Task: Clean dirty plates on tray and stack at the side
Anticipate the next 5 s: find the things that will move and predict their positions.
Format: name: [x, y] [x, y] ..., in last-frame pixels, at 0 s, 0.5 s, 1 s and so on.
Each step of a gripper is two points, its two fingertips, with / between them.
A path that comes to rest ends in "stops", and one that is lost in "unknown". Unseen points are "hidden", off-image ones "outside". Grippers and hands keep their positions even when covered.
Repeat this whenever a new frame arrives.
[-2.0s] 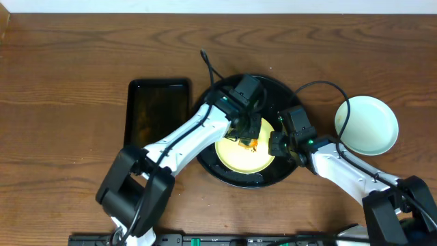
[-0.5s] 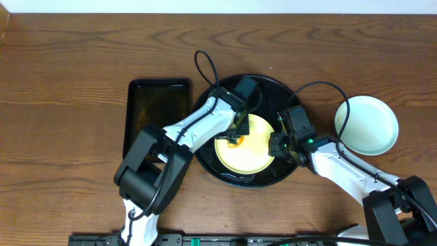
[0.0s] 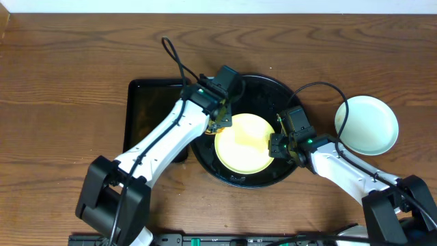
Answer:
green and orange sponge: [216, 124] [181, 115] [171, 116] [154, 128] [153, 127] [156, 123] [160, 120] [161, 126] [163, 127] stops
robot's left gripper: [212, 118]/[213, 118] [176, 110]/[177, 110] [166, 115]/[167, 115] [146, 131]/[147, 130] [161, 127]/[162, 127] [157, 123]/[158, 123] [154, 115]/[157, 114] [159, 125]/[161, 125] [159, 126]/[160, 126] [163, 125]/[168, 125] [151, 114]/[165, 113]

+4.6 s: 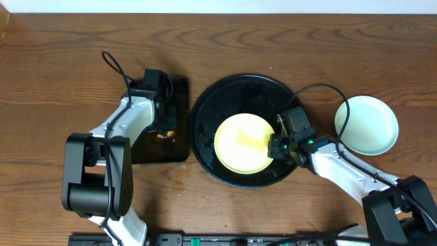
robot's left gripper: [163, 126]/[165, 126] [150, 111]/[164, 109] [156, 113]/[160, 113] [155, 123]/[164, 122] [150, 118]/[165, 116] [151, 125]/[165, 123] stops
robot's right gripper: [273, 146]/[273, 146] [273, 146]/[273, 146] [273, 146]/[273, 146] [273, 146]/[273, 146] [273, 146]/[273, 146] [274, 143]/[274, 143] [284, 126]/[285, 126] [268, 128]/[283, 127] [274, 133]/[274, 133] [277, 131]/[277, 131] [275, 130]/[280, 131]

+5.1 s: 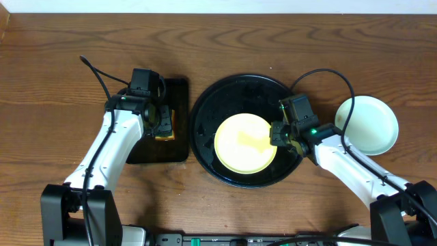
yellow plate: [245, 143] [244, 142] [244, 137] [260, 126] [281, 124] [284, 125] [285, 125] [284, 125] [282, 126] [280, 123] [282, 111]
robot's right gripper: [273, 131]/[280, 132] [271, 138]/[278, 138] [272, 136]/[272, 136] [287, 117]/[287, 117] [304, 99]/[304, 99] [301, 110]/[302, 110] [321, 118]/[326, 119] [312, 129]/[317, 131] [313, 130]/[313, 130] [310, 122]/[310, 122] [314, 104]/[314, 104]

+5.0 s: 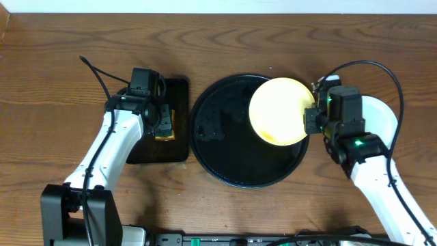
yellow plate: [282, 111] [279, 106] [277, 101] [321, 108] [359, 115] [365, 121] [367, 125] stops
robot's left gripper: [151, 124]/[165, 122] [151, 124]/[165, 122] [151, 124]/[165, 122] [151, 124]/[165, 122] [151, 124]/[165, 122] [151, 124]/[165, 122] [149, 131]/[173, 127] [137, 136]/[166, 132] [126, 151]/[158, 150] stops
robot's right gripper: [314, 104]/[314, 104] [299, 96]/[299, 96] [303, 94]/[303, 94] [353, 102]/[353, 102] [394, 127]/[394, 127] [394, 127]/[404, 136] [327, 118]/[355, 129] [316, 130]/[351, 134] [326, 144]/[365, 145] [323, 156]/[362, 159] [325, 149]/[366, 145]

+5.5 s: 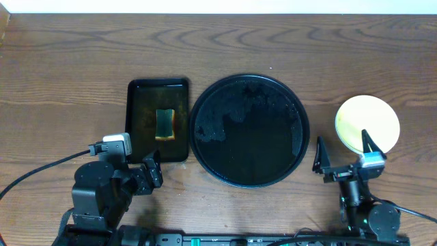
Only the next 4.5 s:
robot's left gripper: [126, 153]/[158, 151] [126, 153]/[158, 151] [126, 153]/[158, 151] [121, 157]/[154, 154] [116, 151]/[146, 146] [119, 140]/[148, 137] stops
robot's right gripper: [319, 136]/[360, 131] [311, 142]/[349, 138] stops

